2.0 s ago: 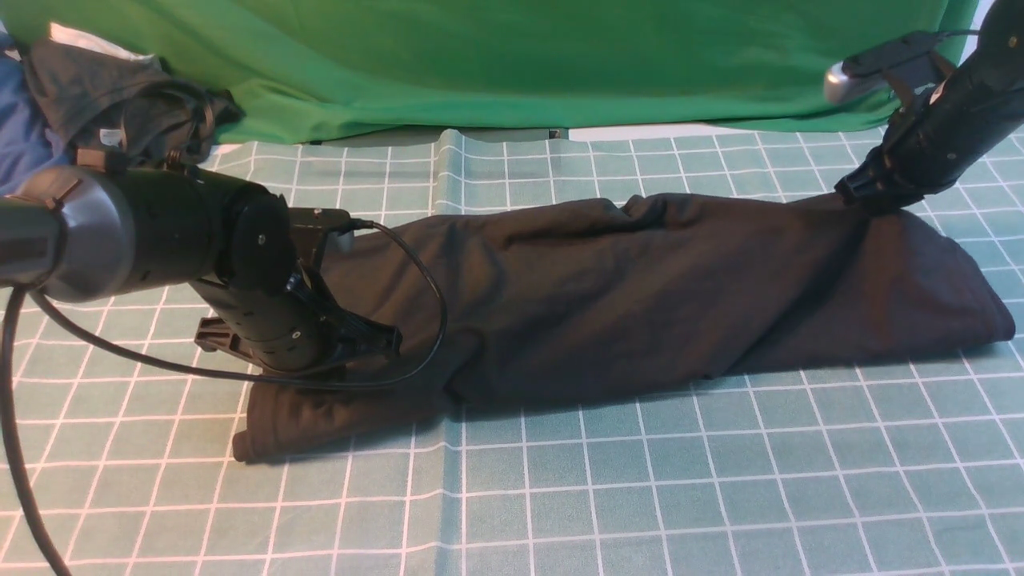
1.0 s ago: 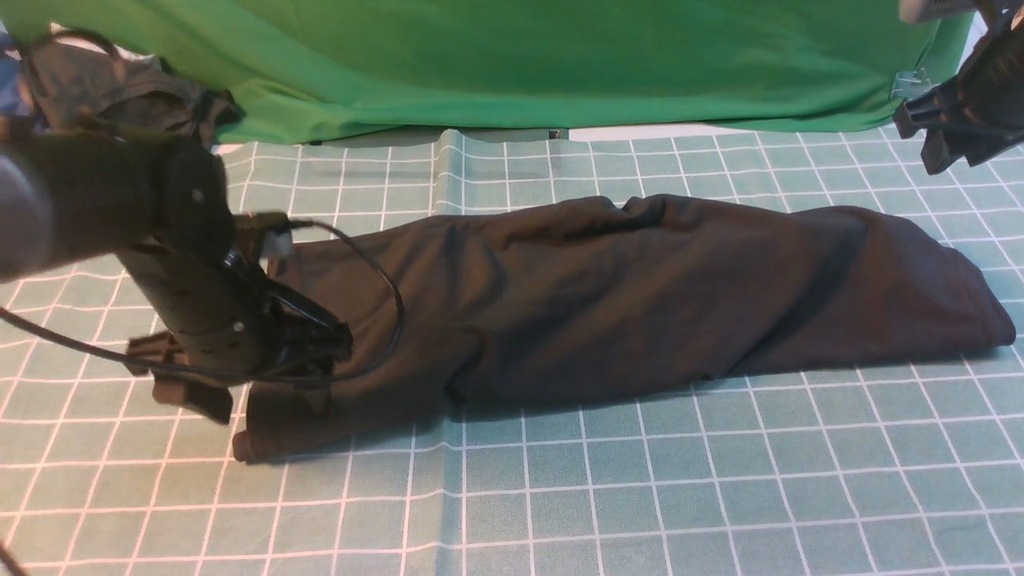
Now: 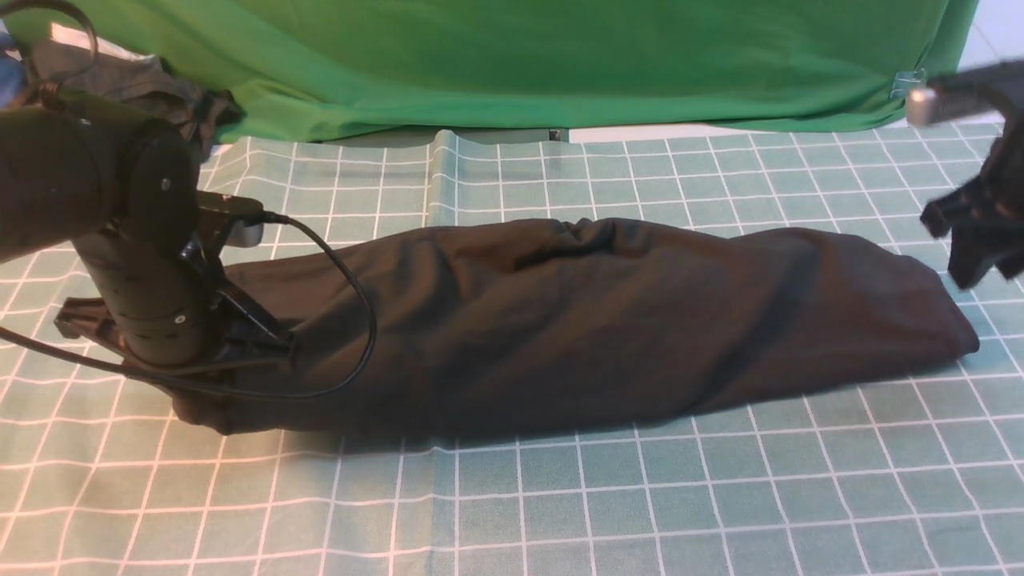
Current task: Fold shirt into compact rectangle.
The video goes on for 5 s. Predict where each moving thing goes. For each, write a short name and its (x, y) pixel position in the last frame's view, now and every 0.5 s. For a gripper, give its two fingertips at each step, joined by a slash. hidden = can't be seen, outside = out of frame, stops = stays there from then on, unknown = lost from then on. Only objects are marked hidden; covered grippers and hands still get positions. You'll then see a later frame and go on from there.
dark brown shirt: (560, 331) (560, 331) (568, 342) (555, 410) (543, 430) (541, 432) (541, 432) (541, 432) (543, 419) stops
robot's left gripper: (198, 393)/(216, 396) (199, 380)/(217, 384) (207, 389)/(225, 392) (161, 484)/(181, 486) (61, 455)/(129, 470) (284, 347)/(293, 347) (284, 501)/(284, 501) (284, 477)/(285, 477) (286, 476)/(287, 476) (291, 468)/(292, 468) (258, 466)/(259, 466)
robot's right gripper: (962, 277)/(1000, 268) (914, 345)/(981, 339) (978, 371)/(983, 371) outside outside (824, 262)/(827, 261) (581, 341)/(582, 340) (548, 367)/(549, 366) (561, 332)/(563, 331) (656, 234)/(658, 233) (952, 321)/(966, 318)

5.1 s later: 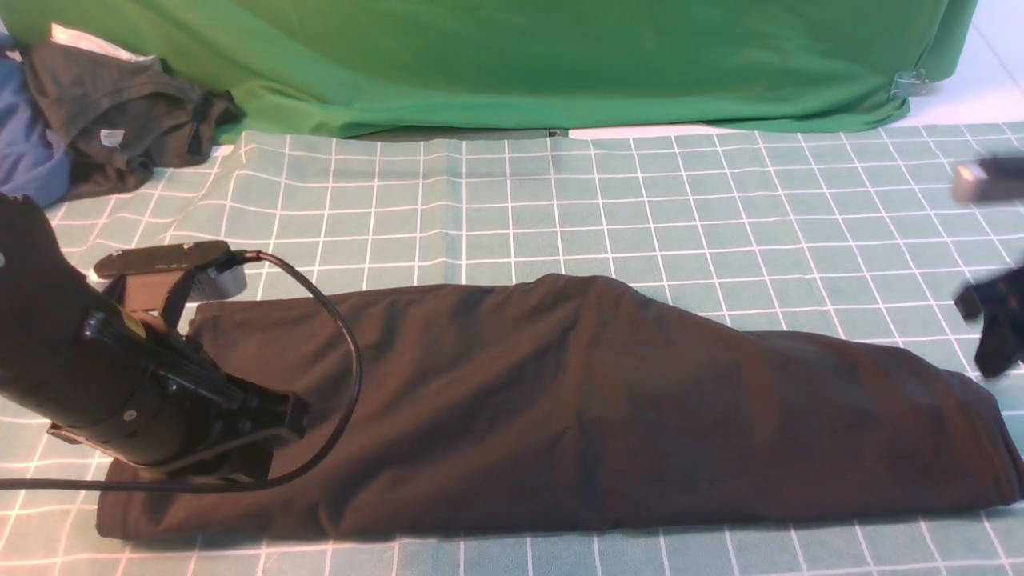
dark brown shirt: (544, 416) (544, 416) (576, 419) (602, 421) (600, 422) (580, 427) (501, 421) (440, 424) (429, 424) (423, 424) (416, 424)
robot's left gripper: (256, 466)/(257, 466) (254, 447)/(255, 447) (238, 445)/(239, 445) (285, 420)/(285, 420) (227, 518)/(228, 518) (177, 463)/(178, 463) (87, 447)/(88, 447) (79, 450)/(80, 450) (57, 466)/(58, 466) (49, 474)/(51, 474) (207, 432)/(209, 432)
robot's right gripper: (982, 369)/(1022, 365) (925, 422)/(1000, 418) (993, 400)/(1002, 399) outside outside (1022, 366)/outside (688, 264)/(697, 263) (364, 308)/(373, 307) (247, 363)/(259, 362) (253, 338)/(321, 324) (541, 201)/(544, 199)

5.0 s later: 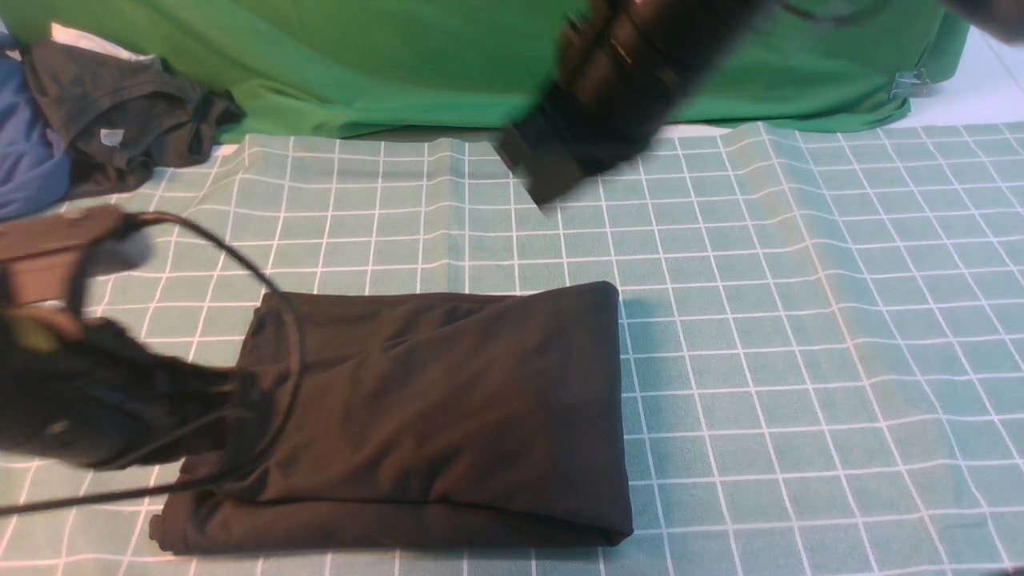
dark brown shirt: (416, 424) (414, 426) (413, 427) (413, 427) (413, 427) (413, 427) (413, 427) (418, 419) (446, 389) (515, 341) (515, 341)
robot's left gripper: (207, 432)/(209, 432) (238, 465)/(239, 465) (172, 504)/(173, 504) (225, 407)/(226, 407) (233, 533)/(235, 532) (175, 430)/(177, 429) (119, 413)/(121, 412) (110, 411)/(112, 411) (110, 412)/(112, 412) (110, 412)/(112, 412) (104, 406)/(106, 406)
robot's right gripper: (541, 201)/(544, 199) (547, 428)/(549, 426) (585, 500)/(588, 498) (539, 432)/(541, 431) (536, 536)/(538, 535) (606, 307)/(611, 305) (596, 270)/(644, 261) (566, 309)/(605, 308) (600, 236)/(605, 236) (675, 200)/(712, 201) outside

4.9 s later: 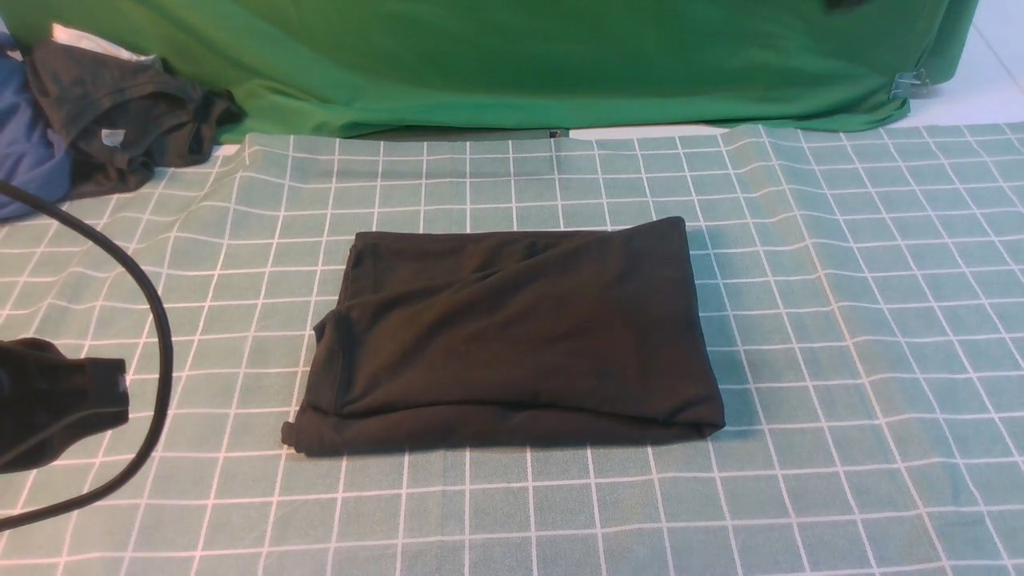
robot's left gripper: (106, 405)/(108, 405) (101, 405)/(103, 405) (109, 370)/(111, 370) (27, 395)/(29, 395) outside (7, 388)/(10, 388) (77, 496)/(79, 497) (69, 490)/(72, 490) stops

